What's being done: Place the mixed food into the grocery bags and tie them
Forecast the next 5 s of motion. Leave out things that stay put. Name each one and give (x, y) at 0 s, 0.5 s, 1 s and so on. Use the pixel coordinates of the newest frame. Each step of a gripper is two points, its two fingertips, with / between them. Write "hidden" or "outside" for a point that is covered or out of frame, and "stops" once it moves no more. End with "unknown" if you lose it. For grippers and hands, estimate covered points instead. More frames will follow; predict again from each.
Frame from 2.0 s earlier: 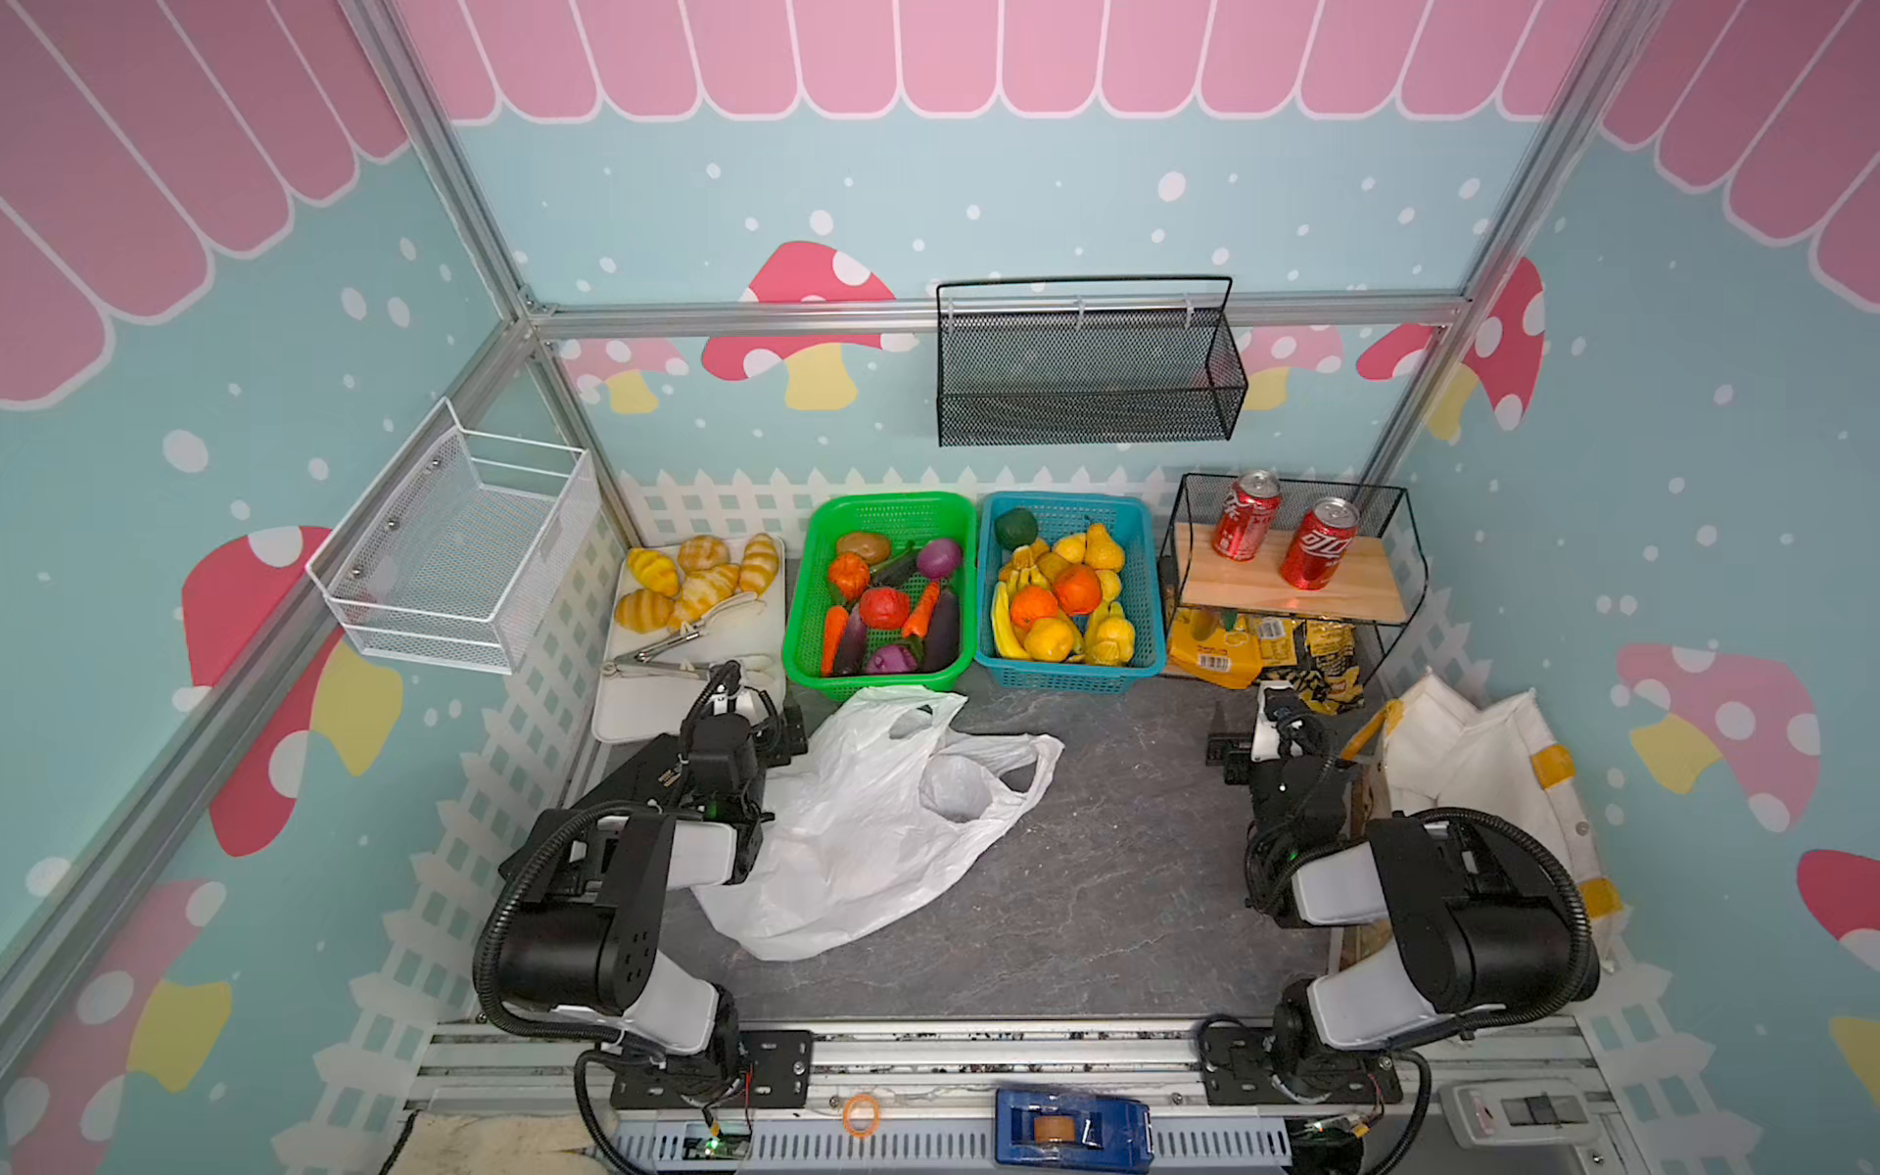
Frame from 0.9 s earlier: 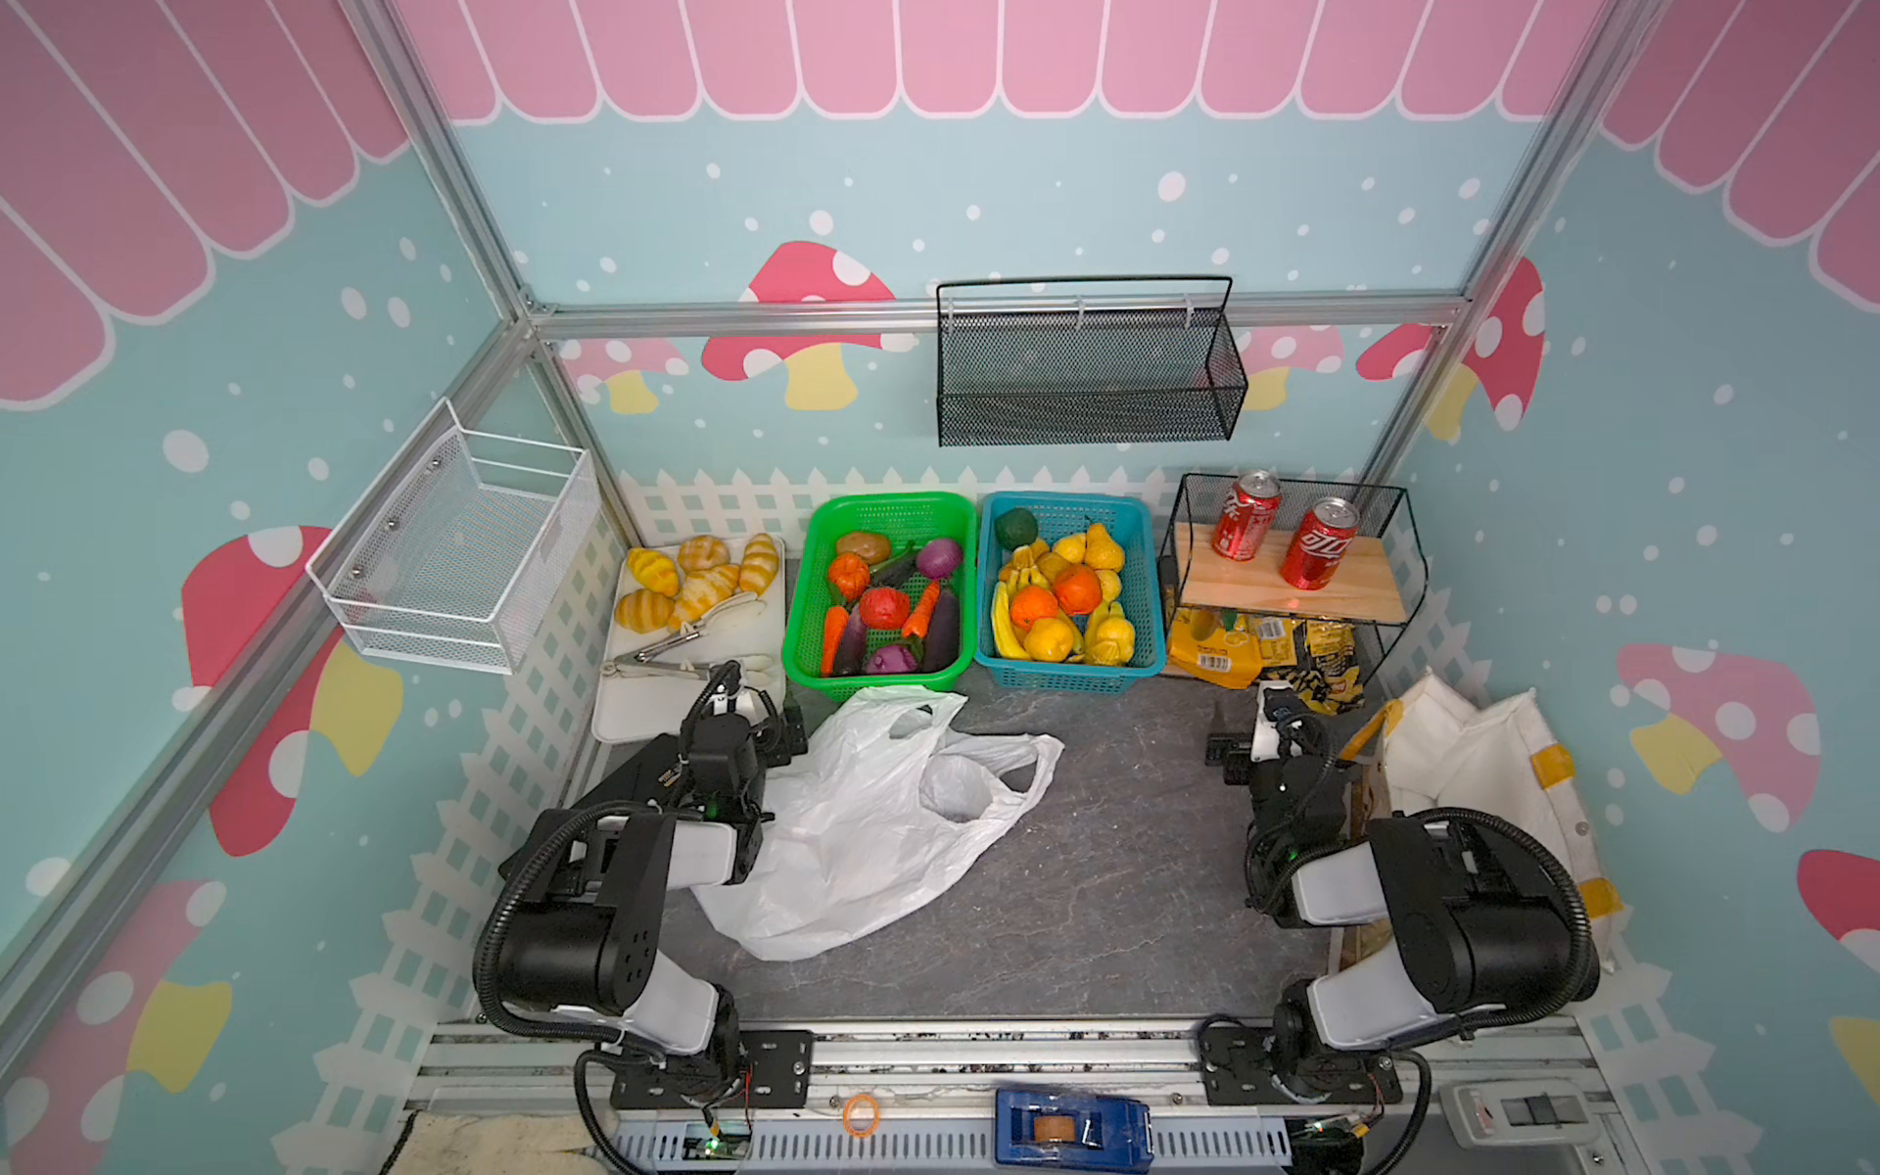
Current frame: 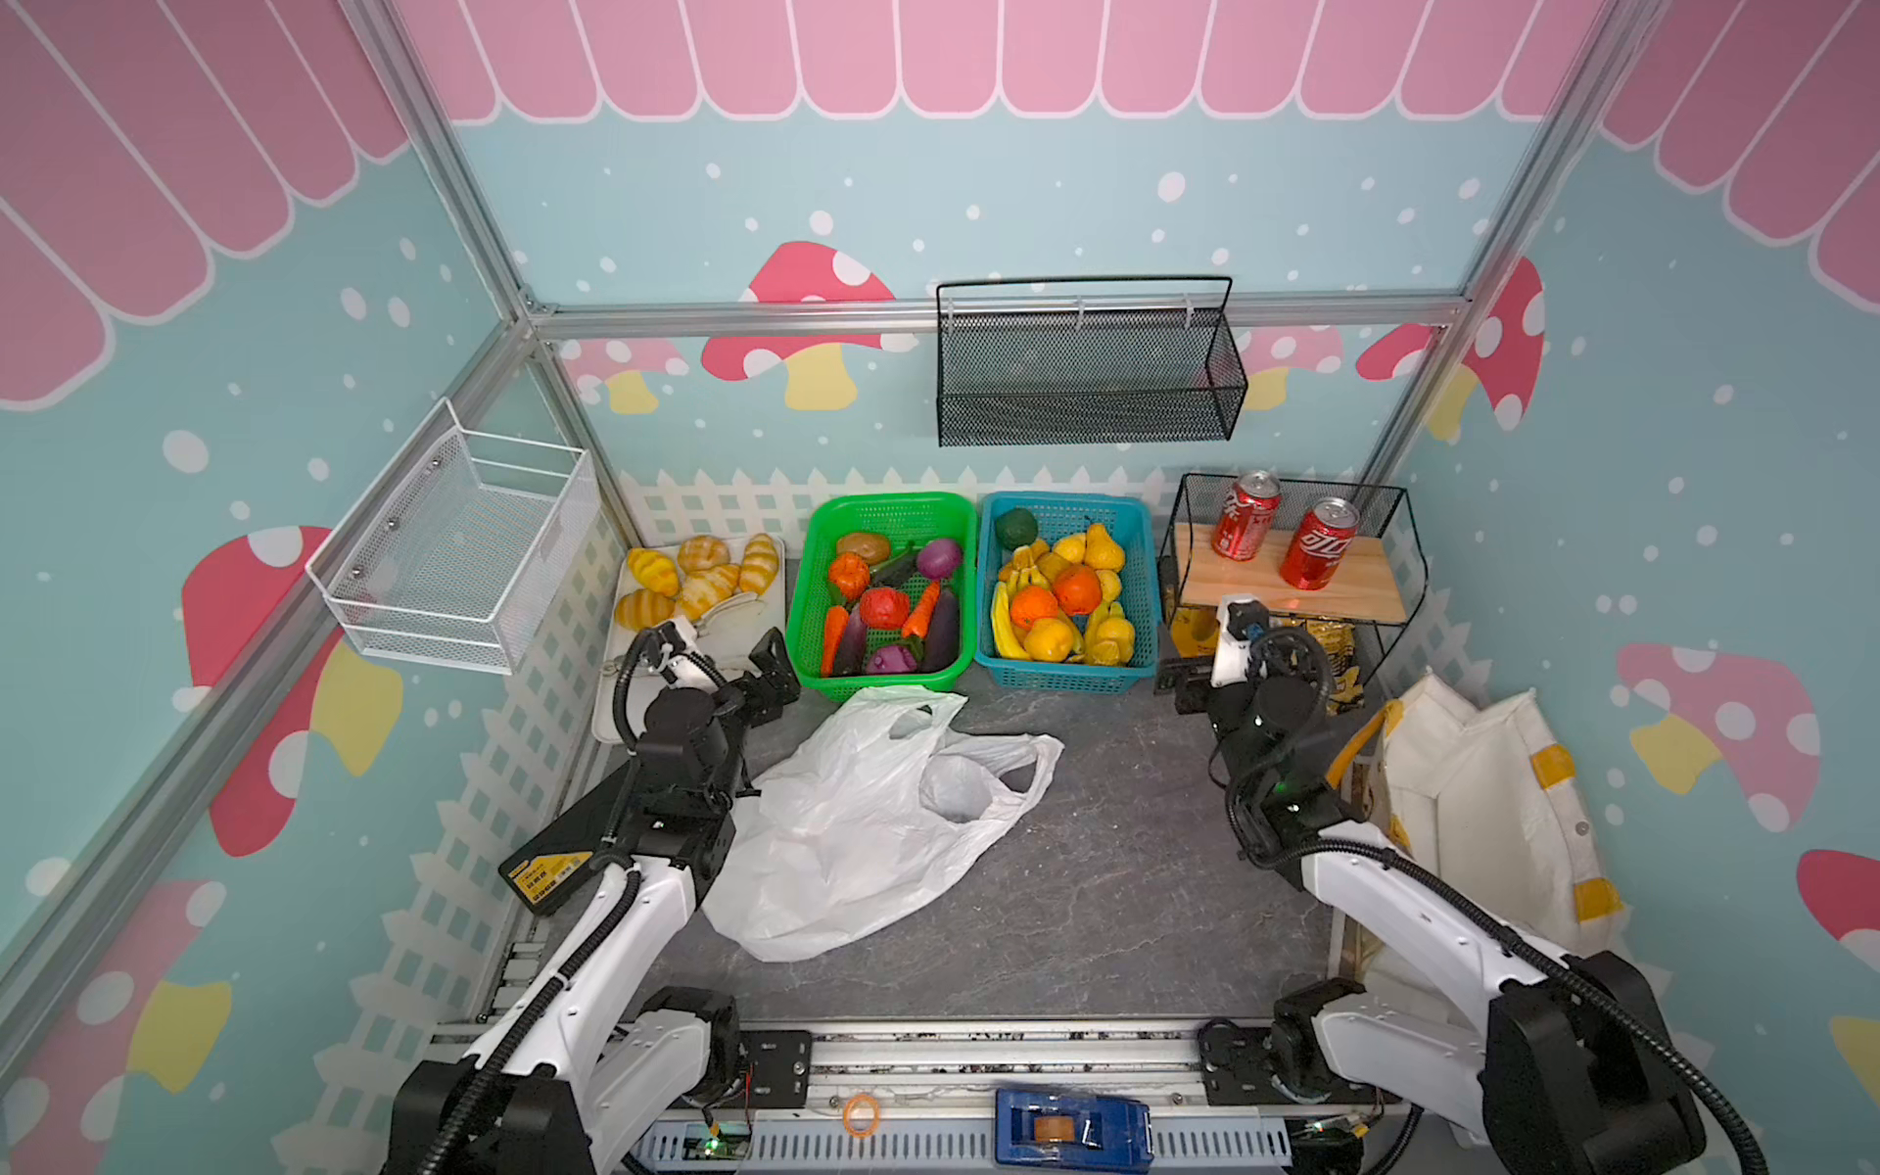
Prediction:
white plastic bag: (864, 822) (864, 822) (864, 822) (862, 823) (832, 838) (816, 845) stops
canvas tote bag with yellow handles: (1466, 843) (1466, 843) (1466, 843) (1466, 843) (1466, 843) (1466, 843) (1389, 820) (1238, 791) (1163, 789) (1127, 793) (1125, 790)
robot's left gripper: (714, 658)/(777, 633) (914, 720)/(977, 723) (910, 737)/(953, 746) (917, 721)/(955, 733) (858, 741)/(896, 746) (843, 712)/(892, 708) (894, 686)/(939, 676) (900, 690)/(944, 678) (887, 691)/(935, 678) (985, 712)/(1034, 711) (1028, 727)/(1029, 726)
robot's right gripper: (1163, 624)/(1243, 617) (1126, 624)/(1197, 609) (1076, 690)/(1129, 671) (1088, 691)/(1146, 675) (1298, 647)/(1391, 663) (1320, 715)/(1399, 731) (1309, 727)/(1315, 729) (1153, 730)/(1157, 730) (1023, 701)/(1055, 696) (1207, 588)/(1276, 588) (1259, 691)/(1296, 720)

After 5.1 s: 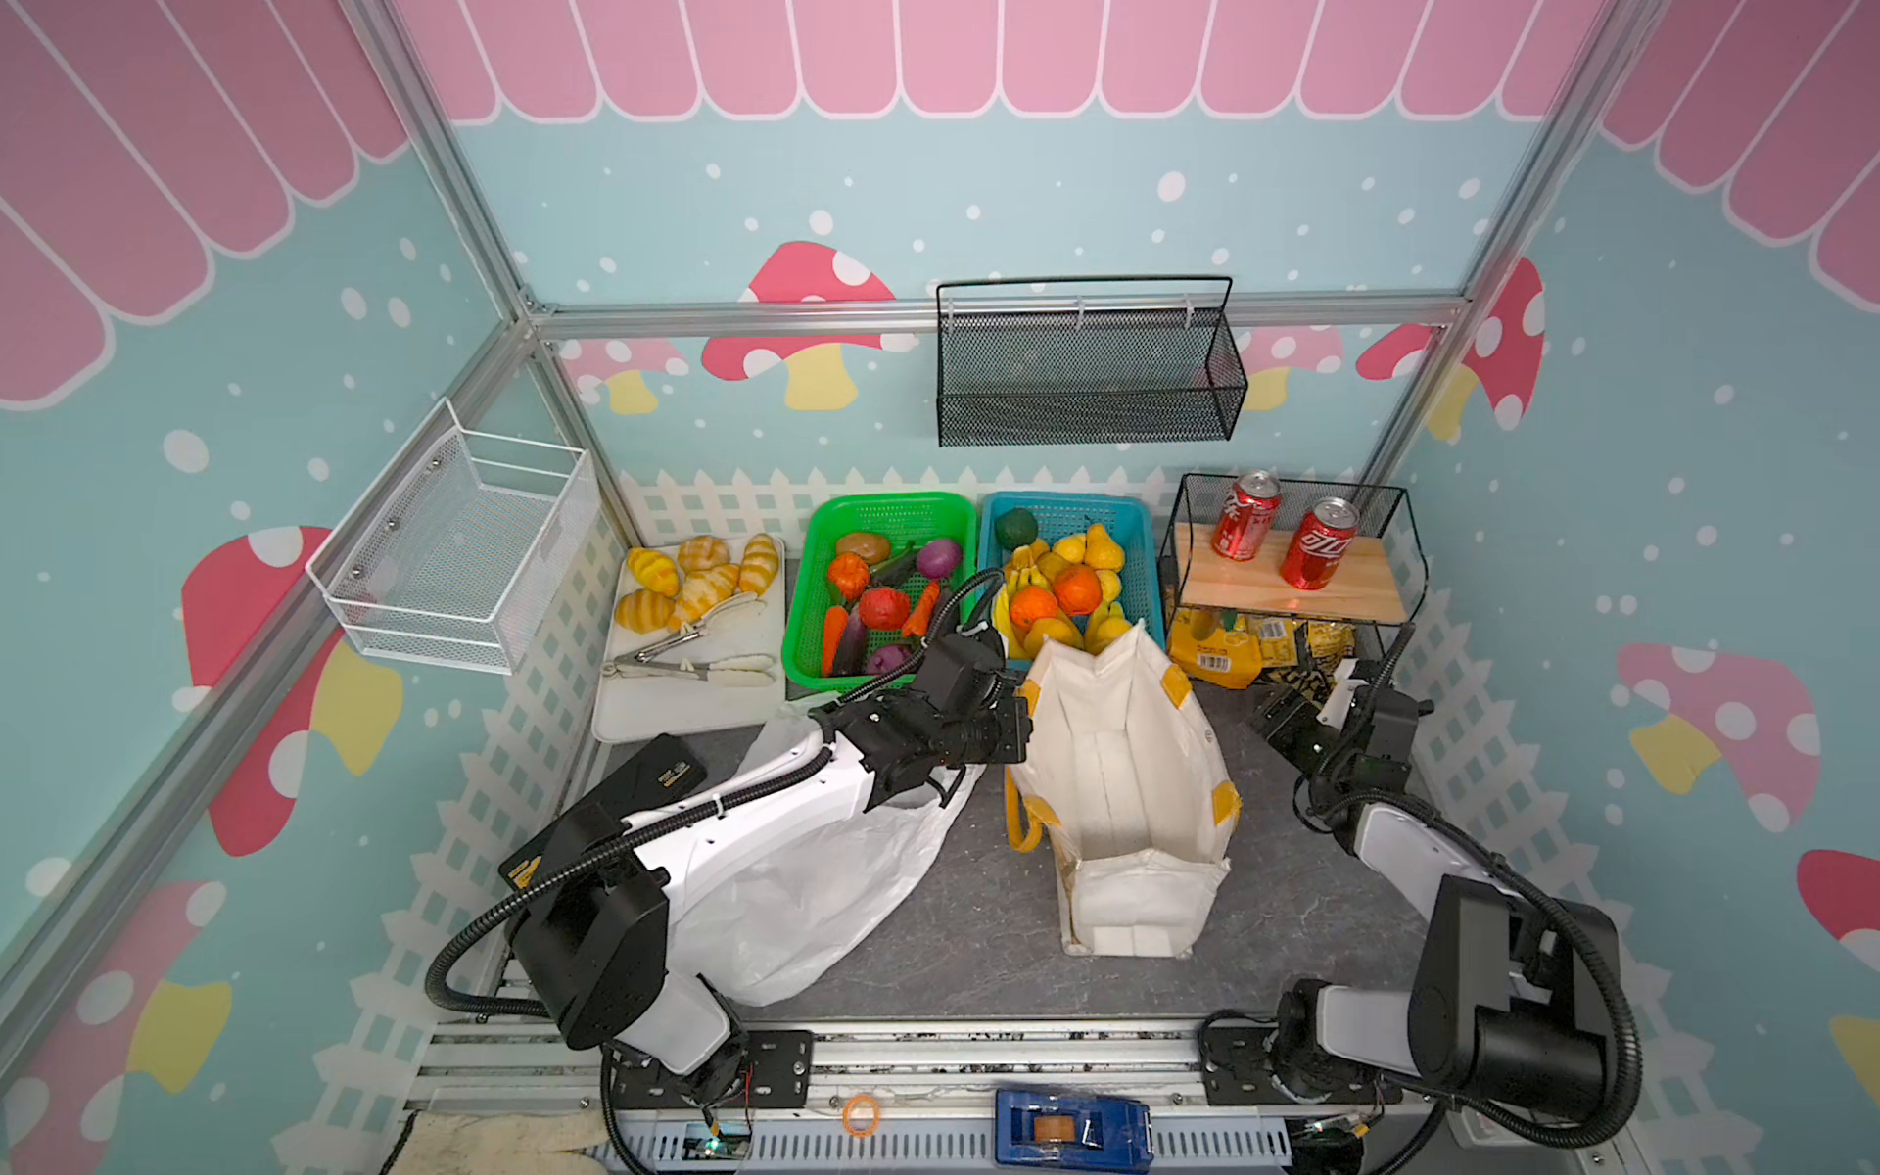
robot's right gripper: (1251, 690)/(1286, 721) (1229, 658)/(1248, 697) (1228, 656)/(1231, 668) (1231, 662)/(1231, 663) (1242, 642)/(1244, 654) (1227, 646)/(1239, 683) (1215, 643)/(1228, 679) (1231, 653)/(1232, 657) (1235, 645)/(1236, 647) (1234, 637)/(1235, 638) (1246, 652)/(1248, 653)

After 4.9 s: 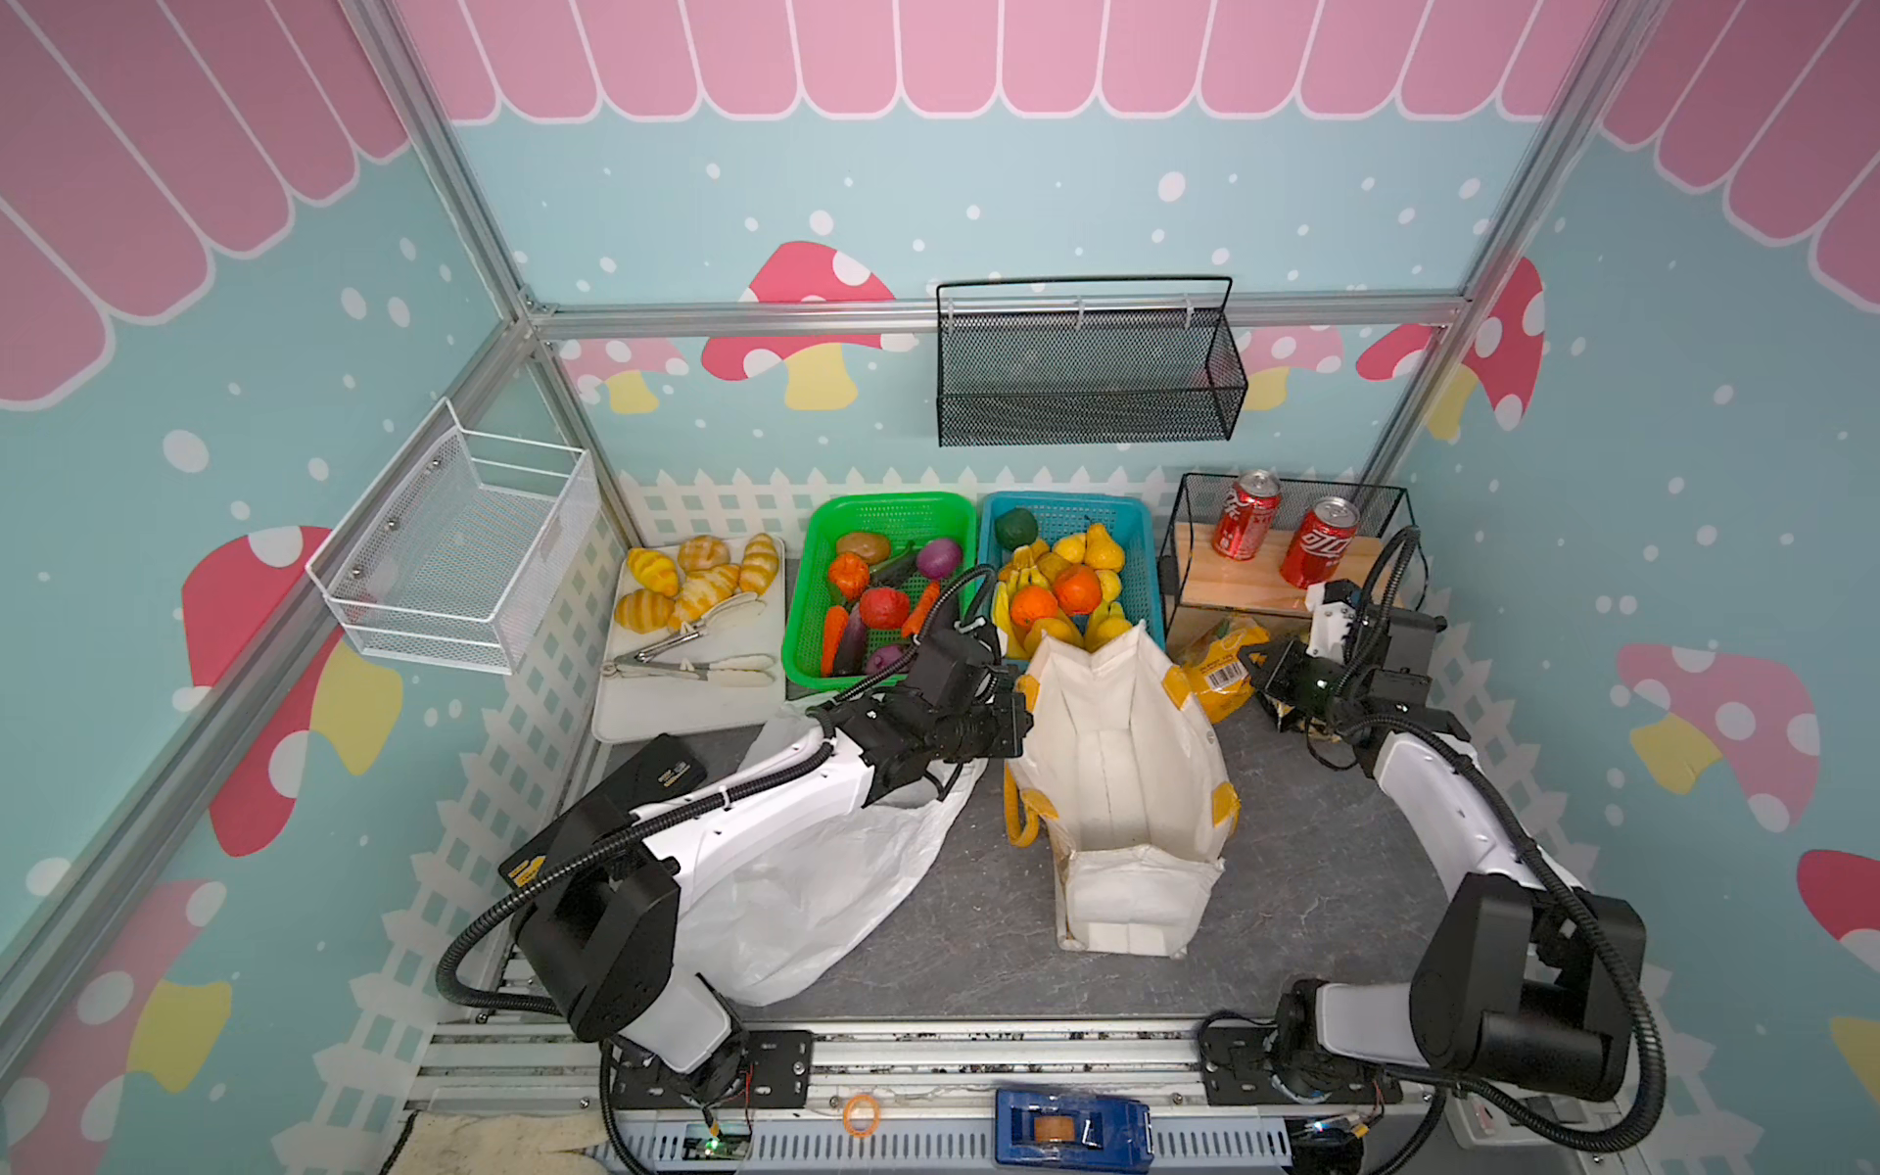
yellow snack packet: (1225, 670) (1258, 622) (1259, 621) (1212, 691) (1165, 760) (1127, 799) stops
black and yellow snack packet: (1322, 679) (1318, 682) (1314, 684) (1310, 682) (1307, 680) (1303, 677) (1301, 676) (1332, 685) (1372, 694) (1273, 639) (1208, 699)
robot's right gripper: (1242, 650)/(1244, 651) (1292, 640)/(1295, 641) (1223, 610)/(1224, 609) (1157, 719)/(1159, 718) (1118, 719)/(1158, 705) (1315, 677)/(1371, 705) (1310, 724)/(1351, 757) (1335, 719)/(1336, 720) (1398, 664)/(1400, 665) (1337, 568)/(1339, 567) (1217, 665)/(1218, 665)

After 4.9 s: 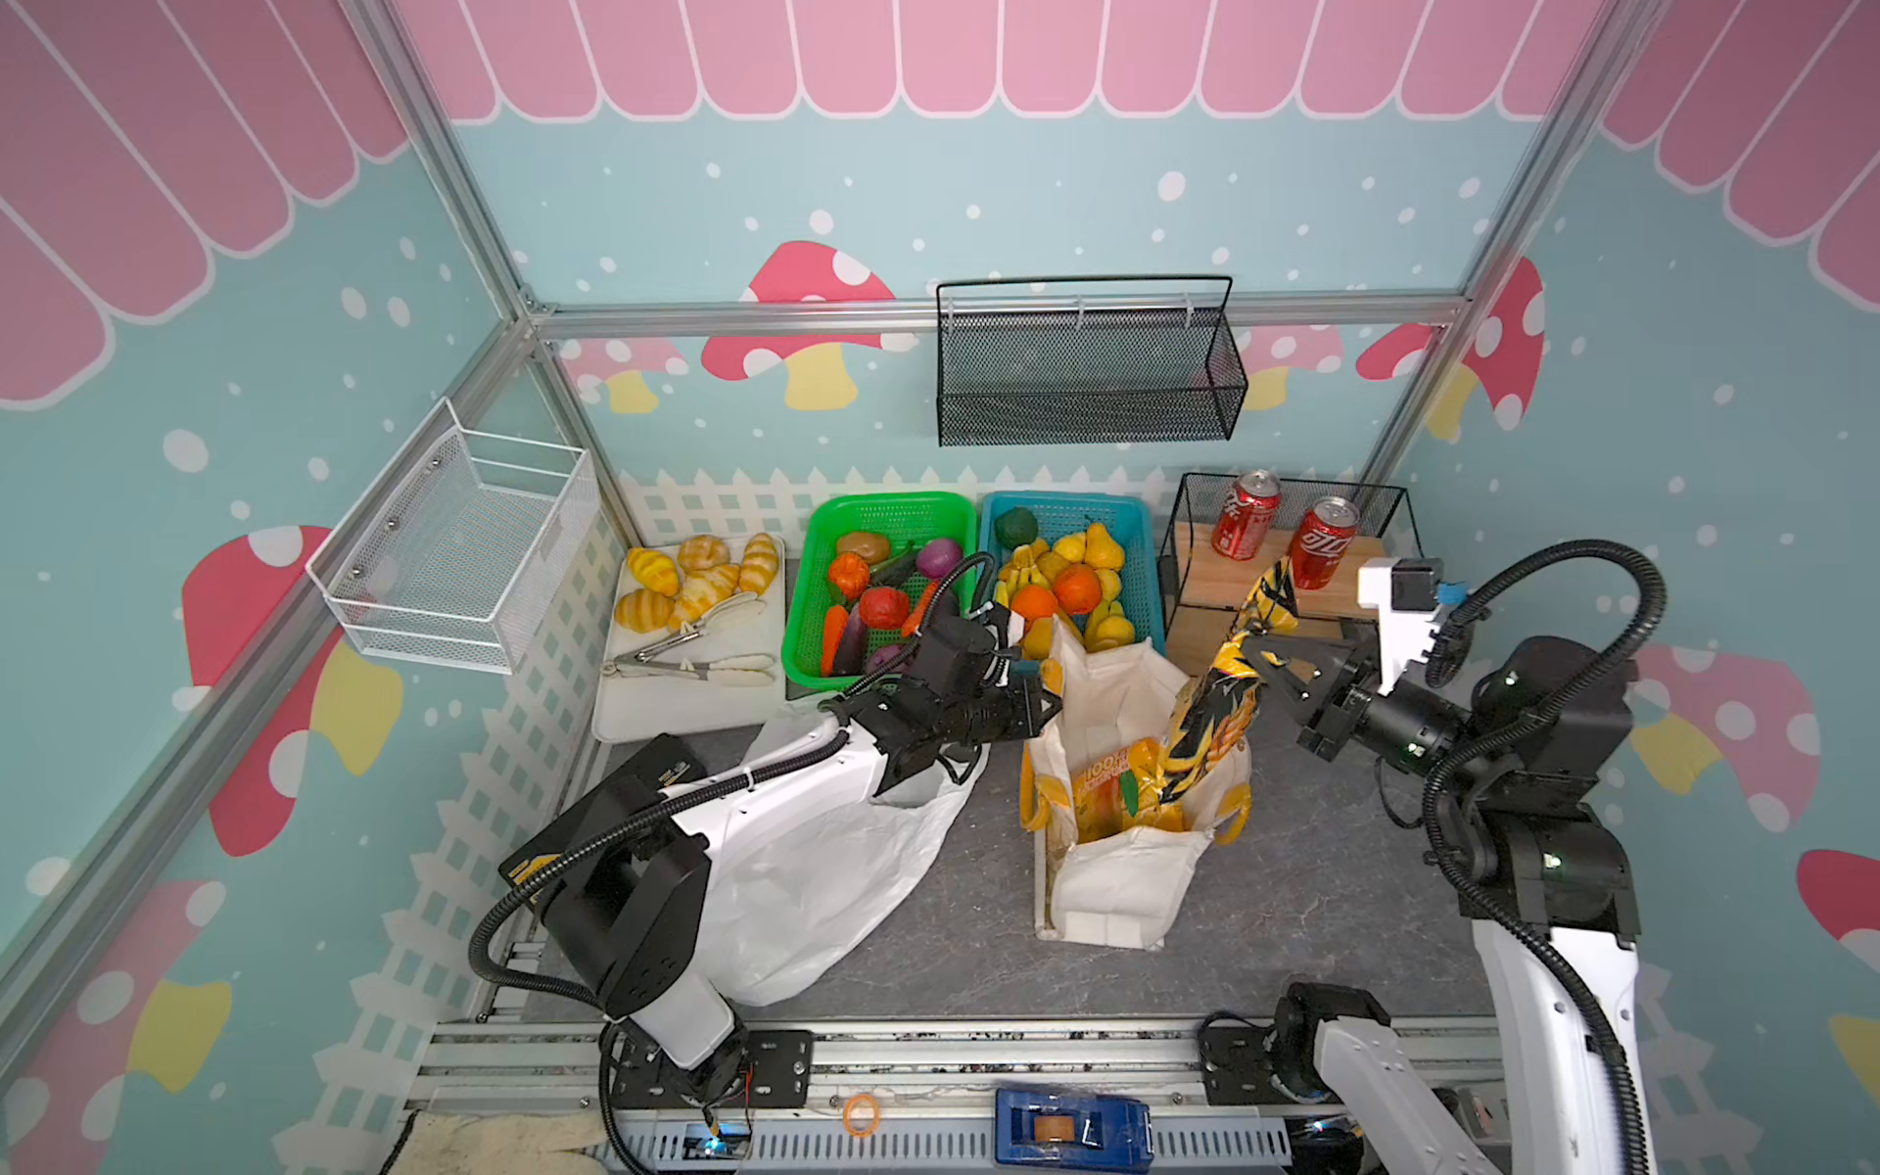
canvas tote bag with yellow handles: (1131, 787) (1131, 787) (1131, 787) (1131, 787) (1131, 787) (1133, 787) (1134, 787) (1136, 783) (1135, 781) (1171, 773) (1233, 759)
yellow snack packet: (1125, 796) (1131, 799) (1131, 799) (1131, 799) (1131, 801) (1135, 807) (1137, 811) (1137, 802) (1137, 799) (1174, 788) (1236, 771)
black and yellow snack packet: (1225, 690) (1140, 734) (1134, 740) (1099, 744) (1101, 750) (1105, 766) (1108, 775) (1103, 761) (1103, 755) (1139, 753) (1198, 749)
robot's left gripper: (1059, 705)/(1059, 705) (1060, 706)/(1061, 706) (1060, 706)/(1060, 706) (1058, 707)/(1059, 707) (1056, 707)/(1057, 707) (1060, 706)/(1060, 706) (1078, 708)/(1078, 708) (1060, 701)/(1060, 701) (1059, 702)/(1059, 702) (1089, 707)/(1089, 707) (1157, 705)/(1158, 705)
robot's right gripper: (1244, 639)/(1245, 638) (1161, 706)/(1163, 705) (1185, 697)/(1223, 691) (1120, 715)/(1162, 701) (1098, 734)/(1135, 713) (1092, 754)/(1117, 743) (1089, 762)/(1103, 758) (1112, 705)/(1168, 689) (1218, 732)/(1273, 734) (1273, 706)/(1277, 706) (1333, 680)/(1338, 681)

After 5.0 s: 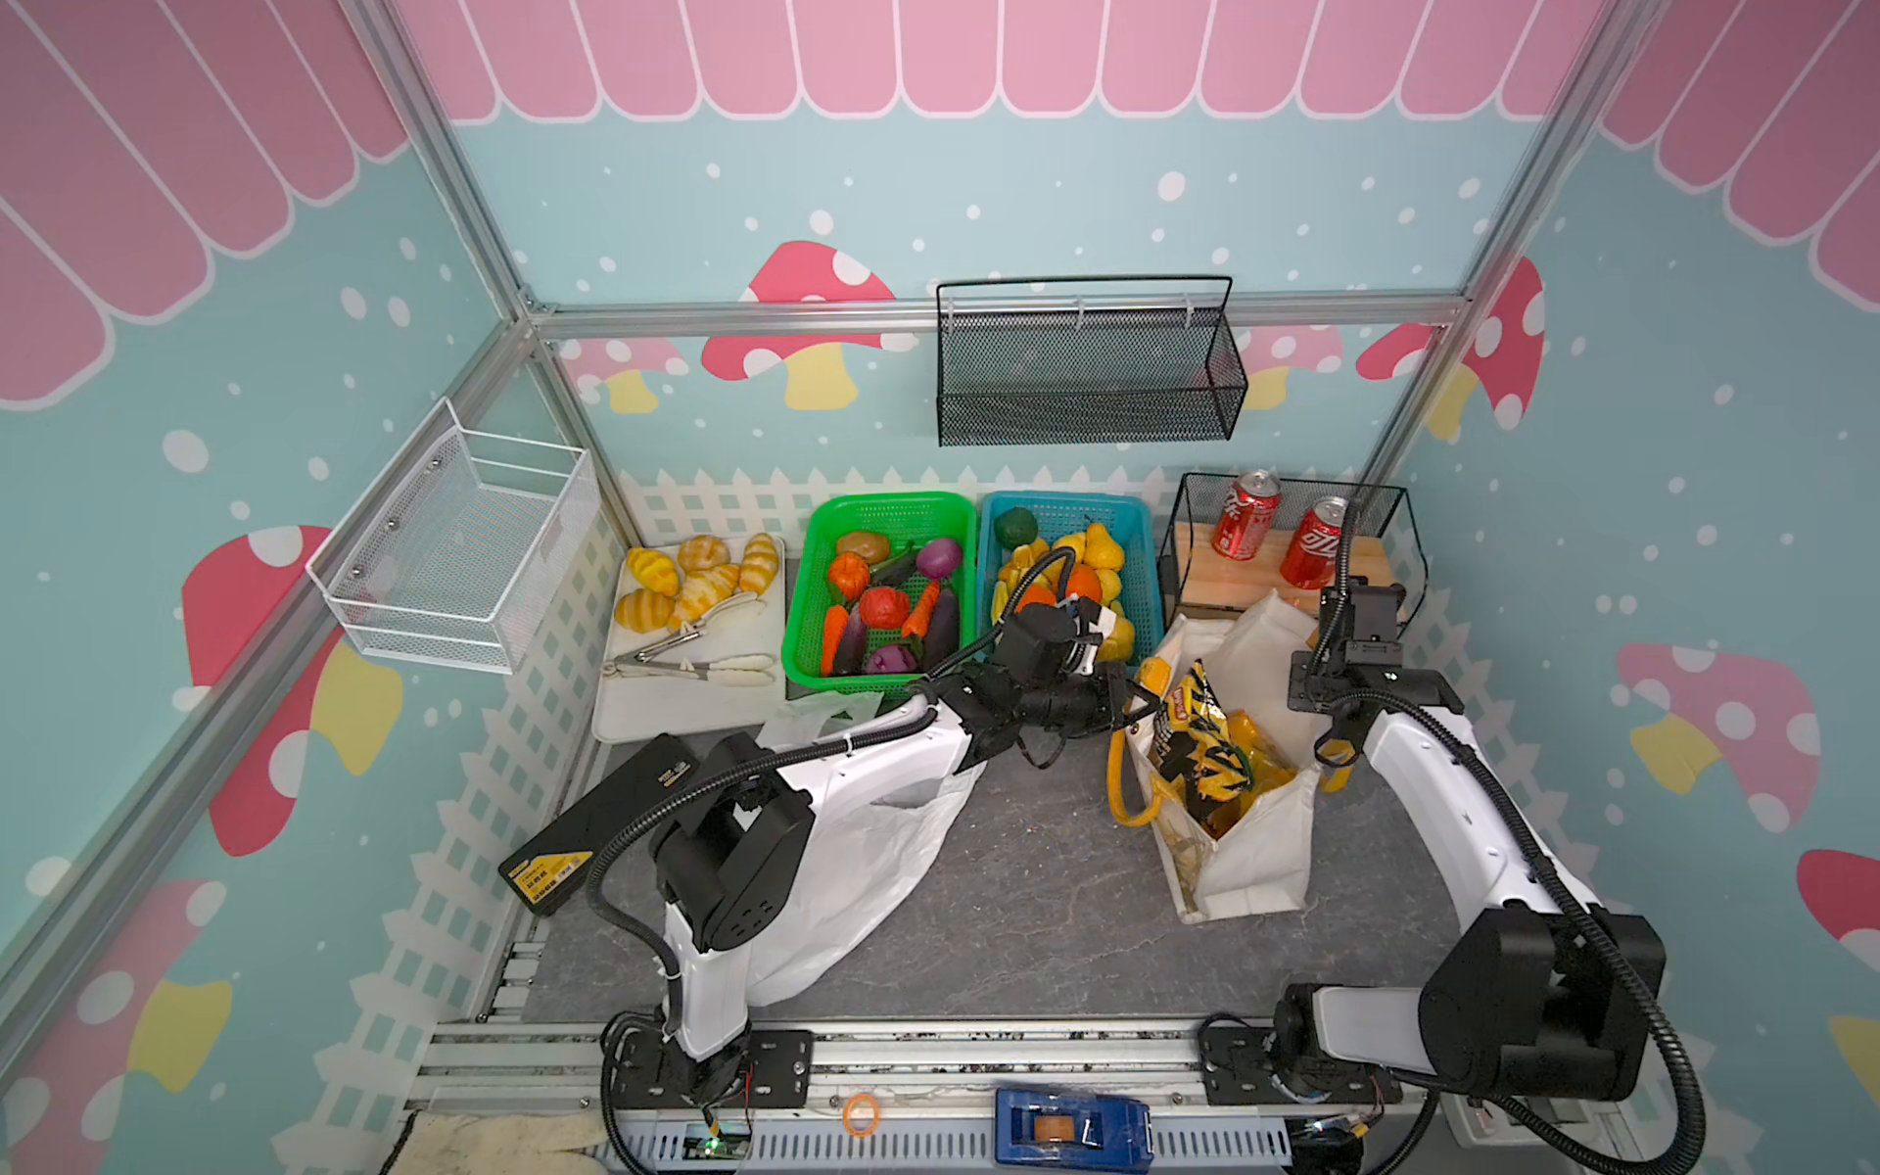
white plastic bag: (814, 846) (814, 846) (814, 846) (814, 846) (814, 846) (814, 846) (814, 846) (819, 846) (856, 850) (897, 838) (936, 830)
canvas tote bag with yellow handles: (1237, 758) (1268, 747) (1291, 753) stops
yellow snack packet: (1240, 770) (1279, 759) (1296, 767) (1296, 767) (1296, 767) (1296, 767) hidden hidden hidden hidden hidden
black and yellow snack packet: (1202, 749) (1230, 746) (1260, 736) stops
robot's left gripper: (1157, 704)/(1158, 703) (1132, 689)/(1151, 686) (1037, 694)/(1073, 691) (966, 706)/(1004, 701) (962, 714)/(999, 709) (917, 731)/(961, 722) (839, 738)/(881, 728) (840, 727)/(877, 727) (848, 724)/(848, 724) (943, 689)/(943, 689) (992, 699)/(992, 699)
robot's right gripper: (1335, 678)/(1340, 679) (1366, 663)/(1372, 663) (1327, 622)/(1391, 632) (1236, 716)/(1267, 716) (1311, 725)/(1329, 726) (1302, 695)/(1374, 704) (1160, 624)/(1229, 611) (1137, 636)/(1202, 619) (1139, 637)/(1204, 620) (1086, 629)/(1131, 590) (1029, 697)/(1060, 633)

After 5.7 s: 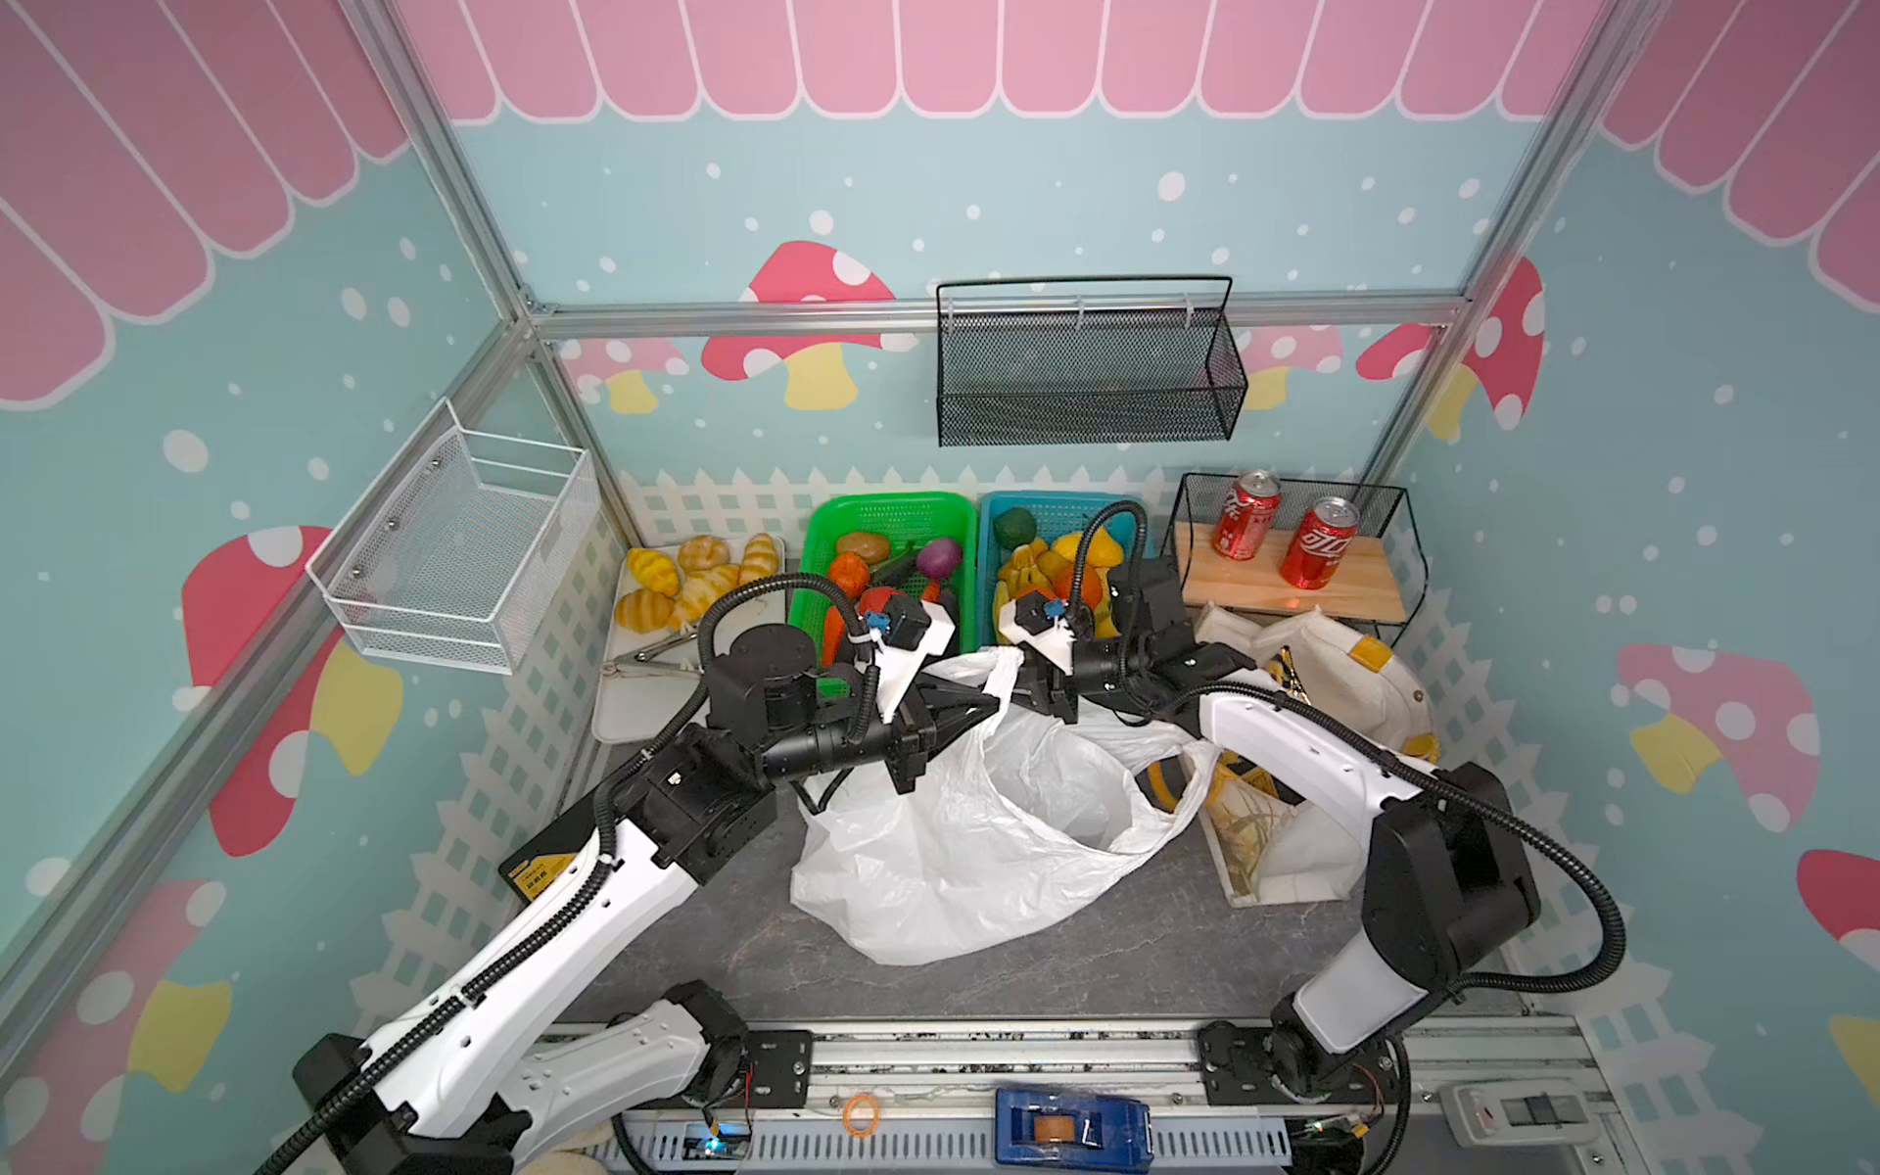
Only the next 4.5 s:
white plastic bag: (987, 820) (962, 761) (996, 784) (991, 782) (978, 781) (946, 776) (924, 812) (930, 801) stops
robot's left gripper: (996, 703)/(996, 704) (871, 555)/(920, 553) (822, 736)/(885, 736) (949, 824)/(1013, 841) (907, 739)/(908, 739) (848, 713)/(848, 713) (870, 737)/(871, 737) (879, 747)/(879, 747) (883, 739)/(884, 739) (845, 712)/(846, 712)
robot's right gripper: (981, 688)/(983, 666) (1013, 689)/(1014, 688) (1033, 669)/(1034, 669) (1033, 667)/(1034, 667) (1049, 698)/(1050, 698) (1068, 732)/(1075, 728) (987, 775)/(1015, 715) (1010, 641)/(1011, 640) (1033, 710)/(1071, 683) (1060, 621)/(1109, 599)

